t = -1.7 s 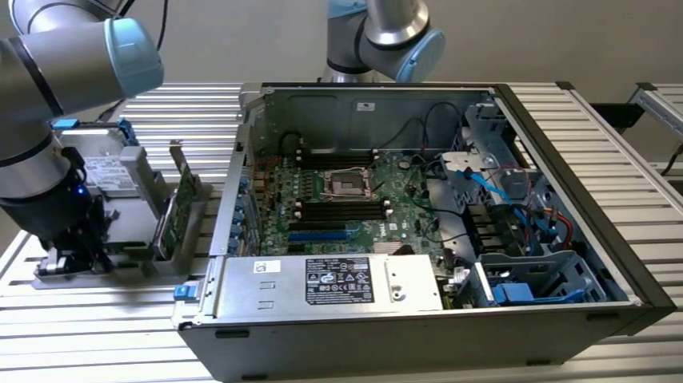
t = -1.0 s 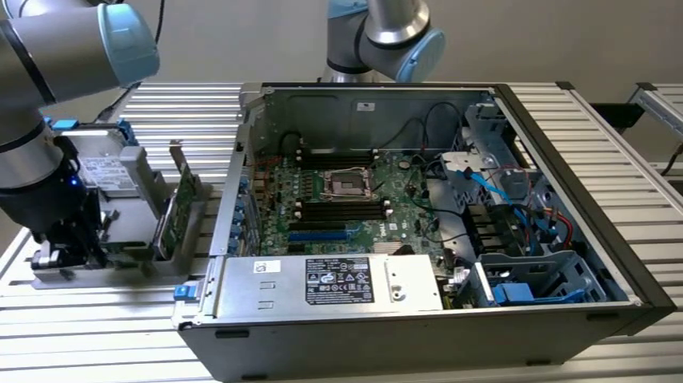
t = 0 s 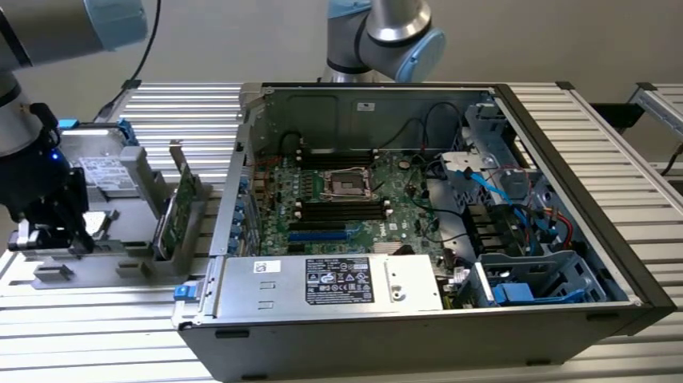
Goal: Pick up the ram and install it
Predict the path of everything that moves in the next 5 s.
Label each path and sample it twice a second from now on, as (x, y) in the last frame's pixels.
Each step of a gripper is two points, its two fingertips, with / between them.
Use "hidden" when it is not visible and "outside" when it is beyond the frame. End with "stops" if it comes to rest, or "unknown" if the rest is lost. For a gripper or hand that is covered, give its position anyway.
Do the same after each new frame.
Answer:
green RAM stick: (75, 248) (69, 236) (66, 223) (69, 210) (72, 197) (75, 184) (83, 172) (98, 163) (116, 158) (138, 156) (160, 155)
gripper: (83, 247)/(82, 249) (78, 236)/(77, 238) (80, 224)/(79, 227) (83, 212)/(82, 215) (87, 199)/(86, 202) (92, 185)/(91, 187) (98, 170)/(97, 173) (112, 161)/(111, 163) (133, 158)/(133, 160) (156, 157)/(155, 159) (178, 155)/(178, 157)

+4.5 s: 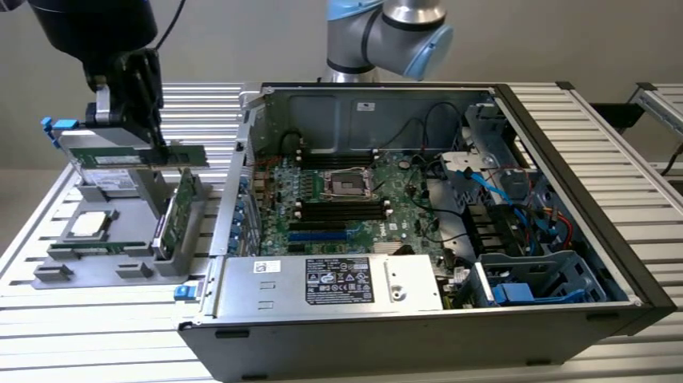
green RAM stick: (138, 156) (160, 155) (183, 153) (206, 151) (228, 150) (250, 148) (269, 144) (288, 140) (298, 136) (307, 132) (317, 128)
gripper: (156, 157)/(155, 159) (178, 155)/(178, 157) (200, 153)/(200, 155) (222, 151)/(221, 153) (243, 149)/(243, 151) (264, 147)/(264, 150) (285, 145)/(285, 147) (300, 141)/(301, 143) (311, 137)/(311, 139) (321, 132)/(321, 134) (330, 128)/(330, 130)

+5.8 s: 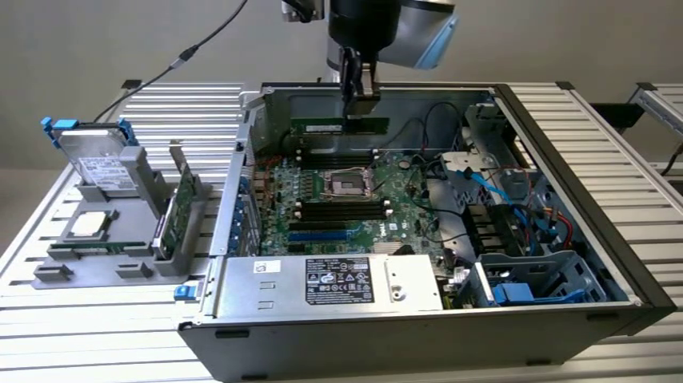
green RAM stick: (339, 126) (343, 126) (346, 126) (347, 126) (347, 130) (347, 131) (347, 132) (347, 132) (347, 133) (346, 136) (346, 141)
gripper: (349, 126)/(349, 128) (353, 126)/(354, 128) (356, 126)/(357, 127) (357, 127)/(357, 128) (357, 130)/(357, 131) (357, 132)/(357, 133) (357, 132)/(357, 133) (357, 132)/(357, 133) (357, 132)/(357, 133) (357, 135)/(357, 137) (356, 142)/(356, 143)

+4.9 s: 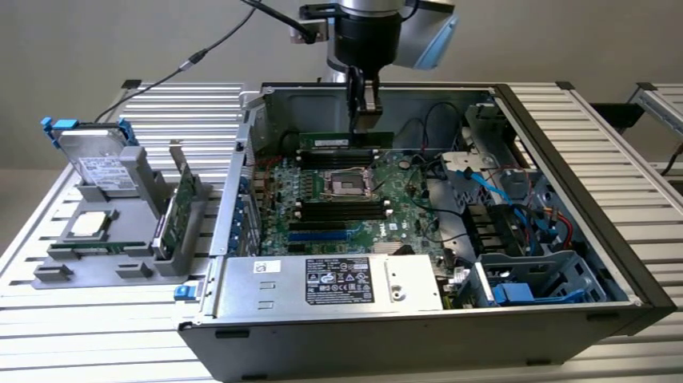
green RAM stick: (346, 140) (346, 145) (346, 150) (346, 155) (345, 159) (345, 164) (345, 171) (345, 180) (345, 187) (345, 193) (344, 195)
gripper: (356, 141)/(356, 142) (356, 146)/(356, 147) (355, 150)/(355, 152) (355, 155)/(355, 156) (354, 160)/(354, 161) (354, 164)/(354, 165) (354, 170)/(354, 172) (353, 180)/(354, 182) (353, 187)/(354, 188) (353, 193)/(354, 194) (353, 194)/(353, 196)

